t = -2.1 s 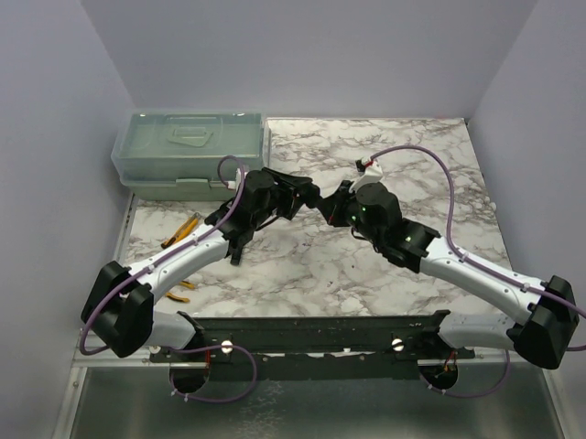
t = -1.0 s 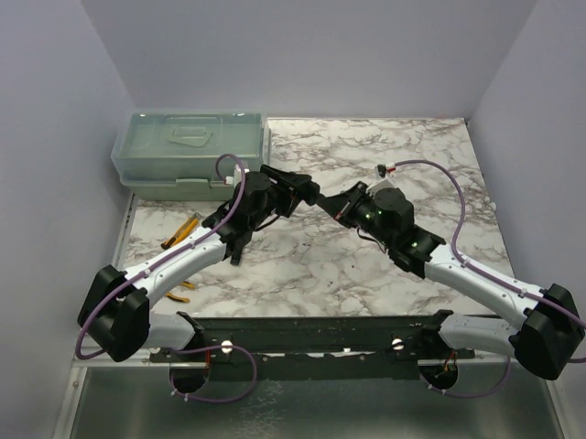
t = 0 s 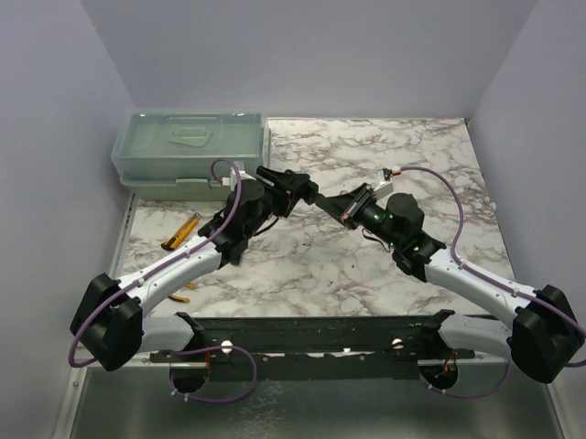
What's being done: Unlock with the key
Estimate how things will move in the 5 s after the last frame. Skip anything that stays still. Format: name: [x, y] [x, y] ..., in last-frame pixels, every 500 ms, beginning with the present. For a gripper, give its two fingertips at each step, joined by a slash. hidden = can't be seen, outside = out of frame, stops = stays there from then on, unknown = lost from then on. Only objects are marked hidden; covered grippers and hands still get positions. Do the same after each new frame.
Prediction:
black padlock: [308, 191] [309, 193] [311, 202] [312, 203] [312, 201] [311, 200] [311, 200] [312, 200] [314, 200] [317, 202] [314, 209]
black-headed key: [319, 199] [320, 203] [323, 212] [323, 213] hidden hidden hidden hidden hidden hidden hidden
robot's left gripper: [303, 191]/[308, 176] [304, 192]/[309, 179] [305, 200]/[312, 187] [307, 203]/[314, 189] [309, 203]/[317, 189] [310, 202]/[318, 187] [311, 202]/[318, 188] [312, 203]/[318, 188] [303, 201]/[315, 180] [297, 197]/[307, 182] [302, 194]/[310, 182]
robot's right gripper: [317, 201]/[318, 202] [317, 206]/[318, 206] [321, 207]/[336, 208] [319, 212]/[339, 202] [313, 208]/[331, 200] [310, 204]/[324, 200] [309, 201]/[321, 199] [311, 199]/[318, 198] [316, 200]/[324, 198] [315, 207]/[322, 205] [312, 212]/[318, 209]

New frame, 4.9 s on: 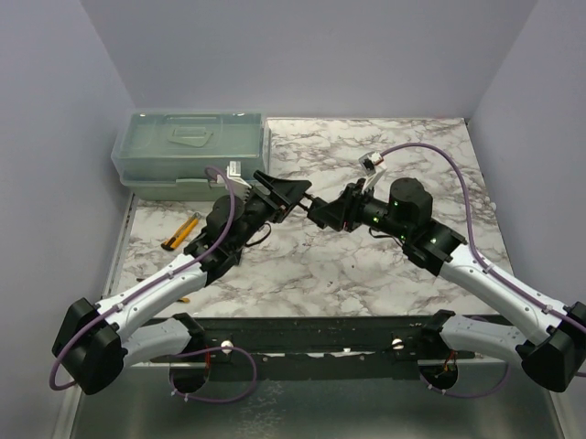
black padlock: [315, 209] [311, 213] [310, 217] [311, 222] [315, 227] [314, 232] [309, 230] [311, 224] [313, 222] [315, 226] [316, 232]
robot's left gripper: [301, 193]/[309, 182] [306, 194]/[313, 184] [310, 193]/[314, 186] [311, 207]/[314, 198] [305, 225]/[314, 204] [300, 213]/[308, 197] [301, 211]/[308, 201] [303, 215]/[311, 205] [306, 212]/[310, 208] [309, 219]/[312, 215] [311, 226]/[315, 221]
robot's right gripper: [313, 212]/[319, 209] [308, 215]/[314, 212] [306, 221]/[311, 216] [309, 227]/[314, 219] [316, 229]/[320, 220] [318, 236]/[323, 228] [313, 236]/[318, 229] [313, 227]/[318, 221] [312, 227]/[318, 221] [315, 230]/[321, 222] [320, 232]/[325, 224]

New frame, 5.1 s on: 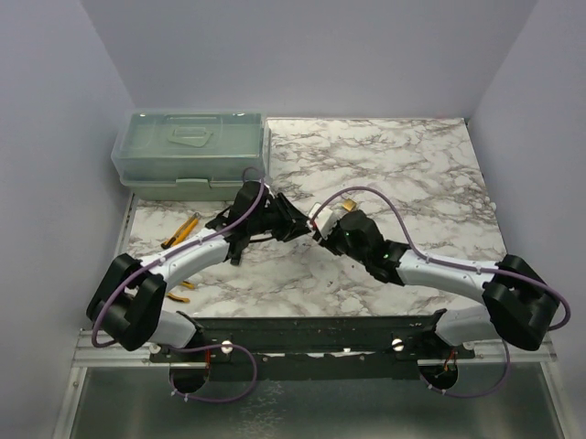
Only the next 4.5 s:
robot's left gripper: [310, 228]/[315, 223] [304, 231]/[310, 226] [279, 230]/[286, 223] [250, 226]/[267, 213] [238, 222]/[258, 210] [225, 219]/[250, 206] [209, 210]/[241, 200] [195, 207]/[227, 204] [188, 206]/[217, 202] [184, 207]/[212, 202]
robot's right gripper: [321, 234]/[326, 226] [326, 243]/[331, 235] [323, 236]/[328, 229] [320, 237]/[328, 227] [319, 236]/[328, 226] [308, 219]/[324, 207] [315, 211]/[345, 196] [328, 216]/[358, 205] [335, 214]/[365, 207] [341, 214]/[370, 209]

